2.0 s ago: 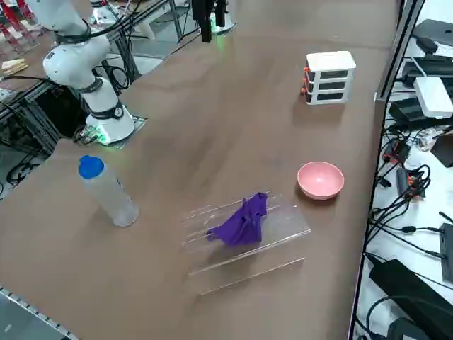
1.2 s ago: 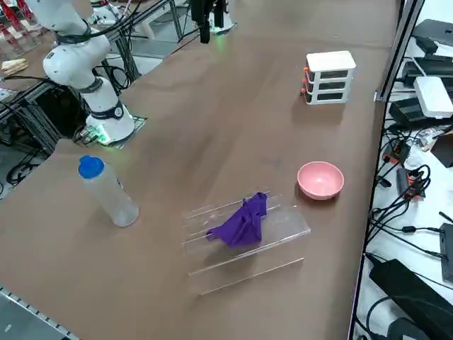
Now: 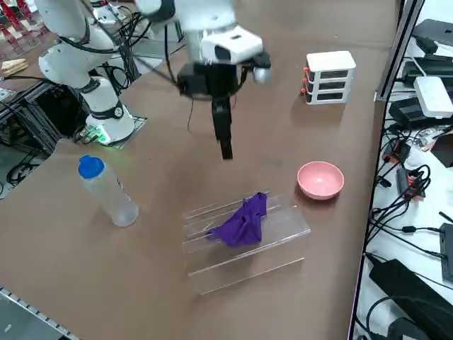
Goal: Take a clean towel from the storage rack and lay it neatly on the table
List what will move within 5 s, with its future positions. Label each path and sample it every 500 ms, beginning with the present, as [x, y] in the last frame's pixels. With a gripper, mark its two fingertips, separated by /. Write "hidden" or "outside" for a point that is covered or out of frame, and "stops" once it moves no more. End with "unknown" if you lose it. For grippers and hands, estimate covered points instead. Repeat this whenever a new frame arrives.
purple towel: [242, 223] [242, 223] [242, 223] [242, 223] [242, 223] [241, 214] [237, 177] [233, 140] [230, 109] [229, 98] [229, 96]
gripper: [227, 157]/[227, 135] [235, 207]/[230, 182] [246, 237]/[240, 212] [247, 246]/[242, 222] [249, 238]/[248, 232] [248, 227]/[248, 226] [239, 183]/[239, 182] [230, 118]/[230, 117] [239, 82]/[240, 81] [237, 66]/[237, 66] [234, 79]/[234, 78]

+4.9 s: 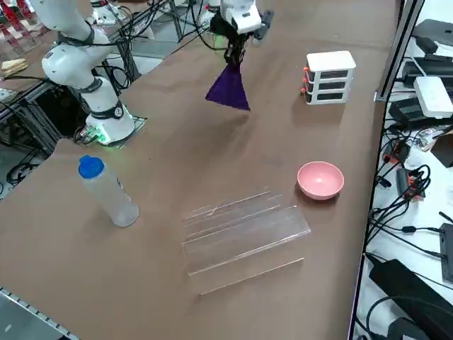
purple towel: [229, 90] [229, 113] [230, 137] [231, 151] [232, 154] [232, 154] [232, 154] stops
gripper: [234, 70]/[235, 69] [227, 115]/[227, 115] [233, 144]/[233, 144] [240, 159]/[243, 151] [237, 178]/[246, 157] [236, 168]/[246, 149] [233, 169]/[240, 157] [235, 175]/[241, 165] [238, 174]/[240, 169] [238, 169]/[238, 168] [231, 145]/[231, 144]

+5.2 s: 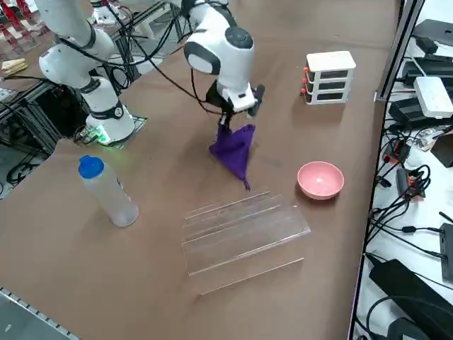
gripper: [225, 129]/[226, 128] [212, 112]/[213, 112] [205, 109]/[205, 109] [206, 112]/[210, 101] [225, 116]/[234, 100] [239, 123]/[247, 114] [243, 129]/[251, 121] [242, 131]/[250, 123] [244, 132]/[251, 124] stops

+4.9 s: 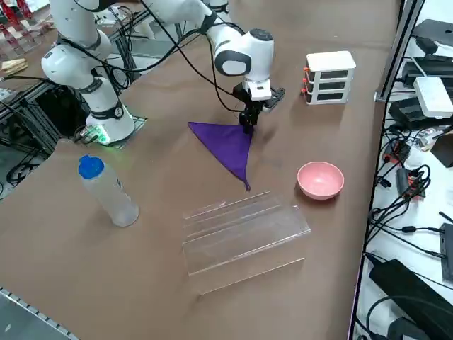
purple towel: [226, 145] [226, 145] [226, 145] [226, 145] [226, 145] [226, 145] [224, 147] [221, 148] [218, 150] [214, 151] [213, 151]
gripper: [247, 132]/[254, 124] [246, 133]/[253, 125] [242, 133]/[249, 126] [241, 133]/[248, 126] [245, 130]/[248, 127] [244, 127]/[245, 127] [229, 125]/[229, 125] [201, 135]/[201, 135] [180, 147]/[180, 146] [173, 148]/[175, 147] [174, 150]/[183, 144]

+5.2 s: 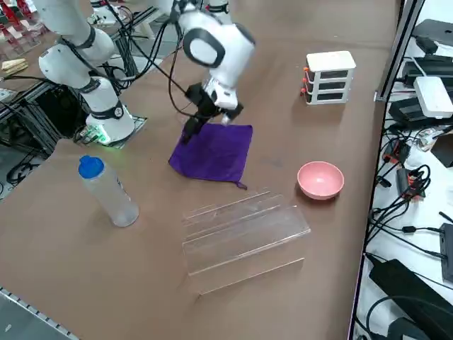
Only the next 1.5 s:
gripper: [182, 145]/[194, 135] [208, 114]/[224, 101] [214, 92]/[232, 76] [216, 63]/[233, 47]

